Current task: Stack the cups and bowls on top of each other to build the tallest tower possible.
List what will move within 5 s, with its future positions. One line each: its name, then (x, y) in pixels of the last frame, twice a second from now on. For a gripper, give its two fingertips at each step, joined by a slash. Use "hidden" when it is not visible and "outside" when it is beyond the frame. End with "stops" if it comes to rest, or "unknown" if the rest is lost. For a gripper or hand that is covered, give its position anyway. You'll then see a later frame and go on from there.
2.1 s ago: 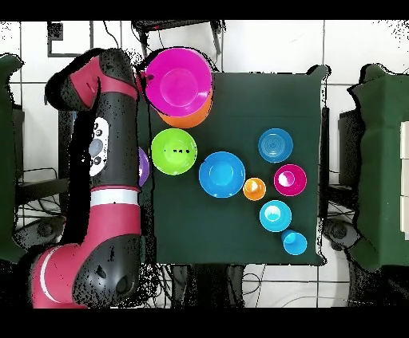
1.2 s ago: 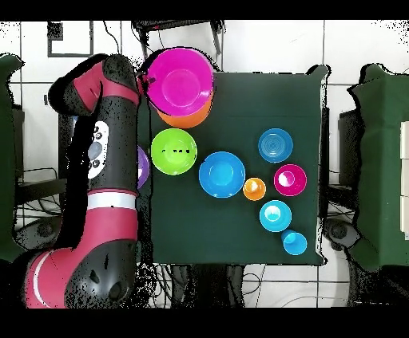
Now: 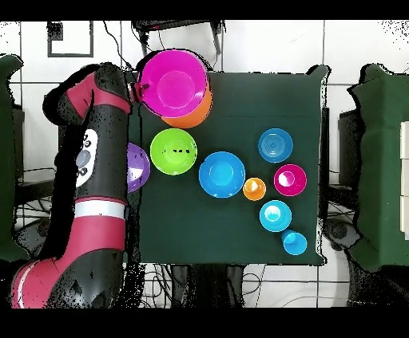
large pink bowl: (173, 84) (172, 84) (172, 84) (172, 84) (174, 85) (177, 88) (180, 91) stops
gripper: (145, 85)/(145, 85) (143, 87)/(143, 87) (143, 87)/(143, 87) (143, 87)/(143, 87) (144, 86)/(144, 86) (148, 87)/(148, 87) (150, 89)/(150, 89) stops

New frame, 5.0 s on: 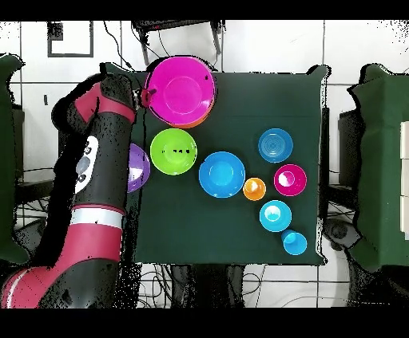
gripper: (151, 91)/(151, 91) (151, 92)/(151, 92) (151, 92)/(151, 92) (151, 91)/(151, 91) (151, 91)/(151, 91) (146, 92)/(156, 92) (146, 92)/(156, 92) (145, 92)/(155, 92) (140, 93)/(150, 92) (135, 88)/(146, 88) (133, 105)/(144, 106)

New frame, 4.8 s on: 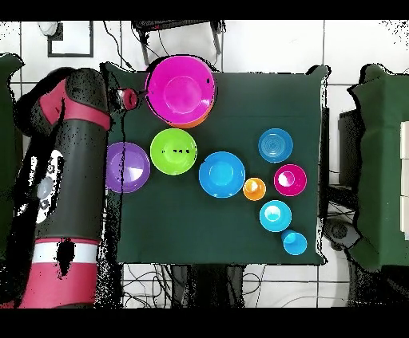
gripper: (134, 89)/(145, 89) (132, 114)/(143, 114) (126, 144)/(136, 144) (123, 160)/(133, 160) (125, 163)/(134, 164) (120, 162)/(130, 164) (113, 164)/(123, 166) (109, 166)/(118, 168) (109, 170)/(118, 173) (111, 174)/(120, 177) (110, 173)/(119, 176)

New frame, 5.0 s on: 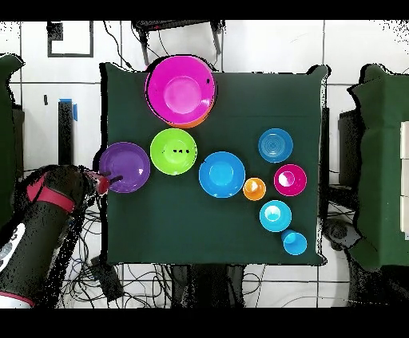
purple bowl: (125, 168) (125, 168) (125, 168) (125, 168) (121, 167) (117, 165) (118, 165) (118, 165) (120, 167) (123, 171) (133, 166)
gripper: (110, 173)/(119, 176) (106, 171)/(115, 175) (97, 166)/(106, 170) (89, 165)/(98, 169) (88, 166)/(97, 170) (93, 169)/(101, 173) (93, 169)/(101, 173) (93, 169)/(101, 173) (96, 166)/(96, 166) (101, 158)/(101, 158) (110, 151)/(110, 151)

